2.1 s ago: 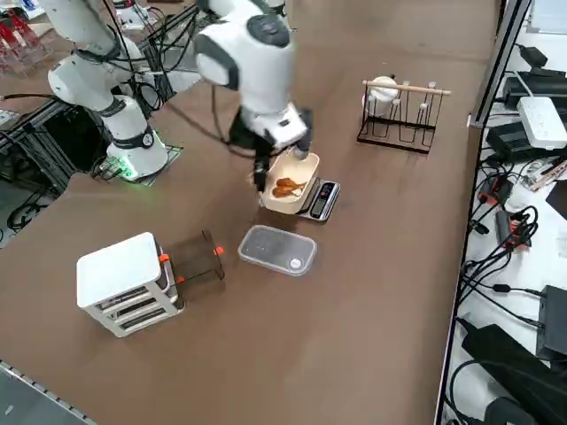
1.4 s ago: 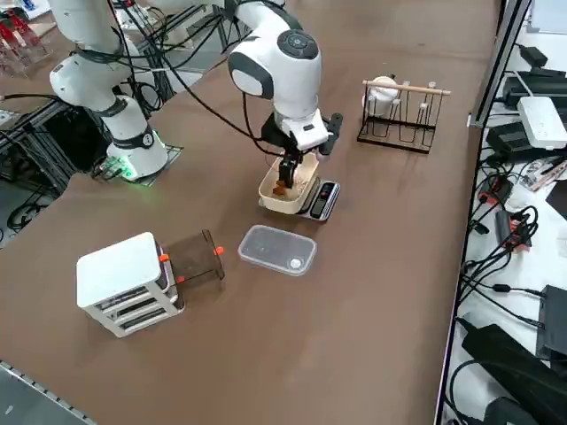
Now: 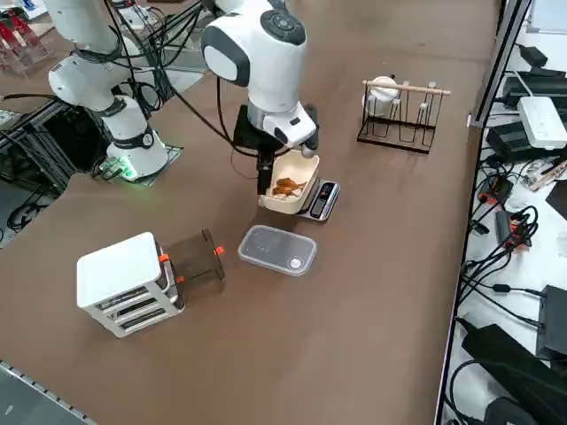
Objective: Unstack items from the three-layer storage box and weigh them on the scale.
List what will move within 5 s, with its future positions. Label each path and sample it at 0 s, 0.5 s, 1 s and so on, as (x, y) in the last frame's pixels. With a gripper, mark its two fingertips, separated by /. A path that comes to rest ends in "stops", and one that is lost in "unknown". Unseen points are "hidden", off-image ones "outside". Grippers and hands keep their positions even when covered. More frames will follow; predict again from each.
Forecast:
translucent middle drawer with orange knob: (191, 259) (191, 259) (191, 259) (191, 259) (189, 261) (178, 265) (169, 268) (161, 271) (152, 275) (146, 277) (146, 277)
gripper: (261, 193)/(263, 166) (254, 202)/(253, 195) (251, 224)/(251, 223) (226, 242)/(225, 242) (217, 244)/(217, 244) (205, 250)/(204, 249) (196, 254)/(196, 253) (184, 259)/(184, 259) (177, 262)/(177, 262) (172, 264)/(172, 263) (181, 259)/(181, 257)

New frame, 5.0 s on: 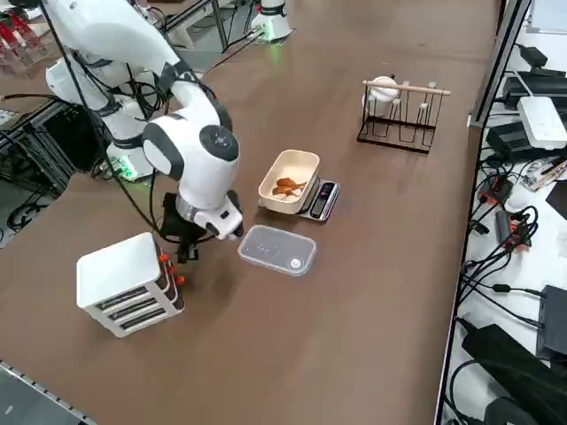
translucent bottom drawer with orange knob: (153, 290) (153, 290) (153, 290) (153, 290) (153, 290) (153, 290) (153, 290) (153, 290) (157, 288) (170, 284) (184, 279)
gripper: (181, 259)/(181, 257) (212, 257)/(208, 241) (199, 282)/(195, 266) (185, 290)/(182, 274) (183, 289)/(180, 274) (183, 288)/(181, 276) (184, 289)/(182, 278) (183, 286)/(182, 282) (183, 286)/(182, 282) (186, 284)/(185, 281) (214, 271)/(213, 268)

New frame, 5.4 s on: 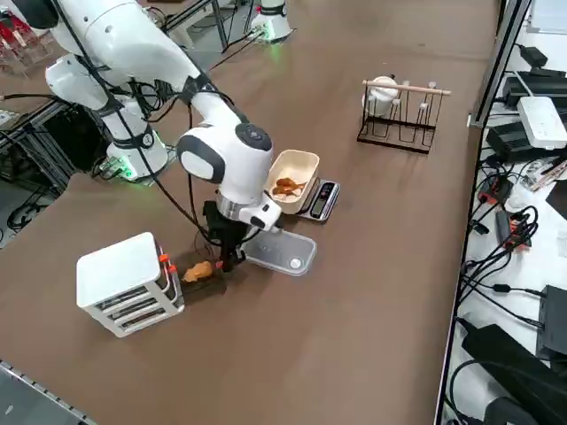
orange toy chicken drumstick: (198, 272) (200, 272) (201, 271) (202, 271) (202, 271) (202, 271) (204, 262) (208, 244) (220, 217) (252, 176) (273, 173)
gripper: (225, 268)/(224, 265) (233, 268)/(230, 260) (248, 263)/(237, 236) (221, 260)/(214, 231) (205, 278)/(201, 253) (210, 278)/(206, 259) (206, 282)/(203, 265) (207, 280)/(205, 266) (230, 223)/(230, 208) (264, 181)/(269, 167) (281, 179)/(294, 157)

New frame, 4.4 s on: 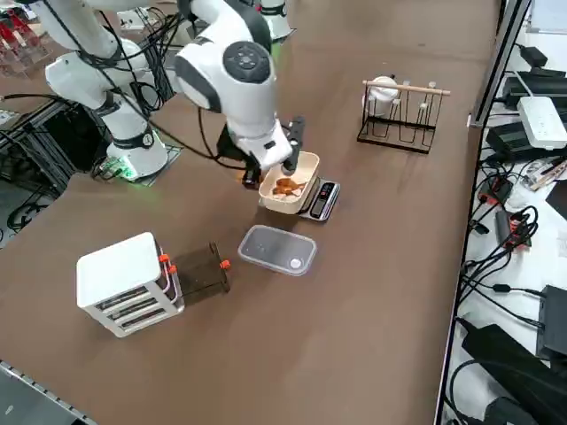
translucent bottom drawer with orange knob: (198, 274) (198, 274) (198, 274) (198, 274) (198, 274) (198, 274) (183, 280) (168, 285) (158, 288) stops
orange toy chicken drumstick: (247, 176) (268, 174) (289, 171) (295, 170) stops
gripper: (256, 187)/(260, 172) (282, 177)/(292, 159) (275, 190)/(289, 165) (247, 221)/(247, 207) (238, 232)/(238, 232) (232, 248)/(232, 247) (221, 261)/(221, 261) (199, 272)/(199, 271) (183, 277)/(183, 277) (181, 275)/(181, 275) (186, 271)/(186, 270)

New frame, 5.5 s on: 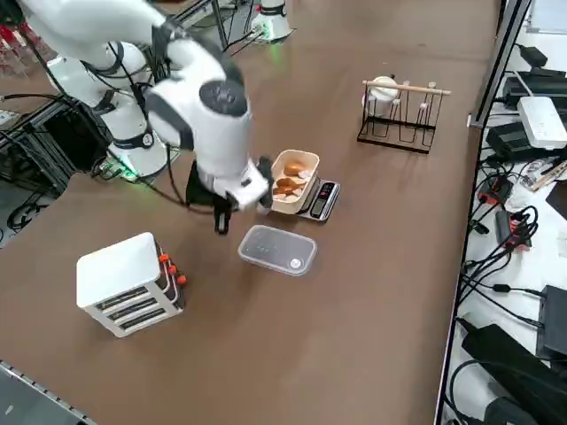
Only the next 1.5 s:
gripper: (224, 229)/(224, 226) (252, 183)/(262, 160) (258, 154)/(278, 127) (275, 104)/(294, 79)

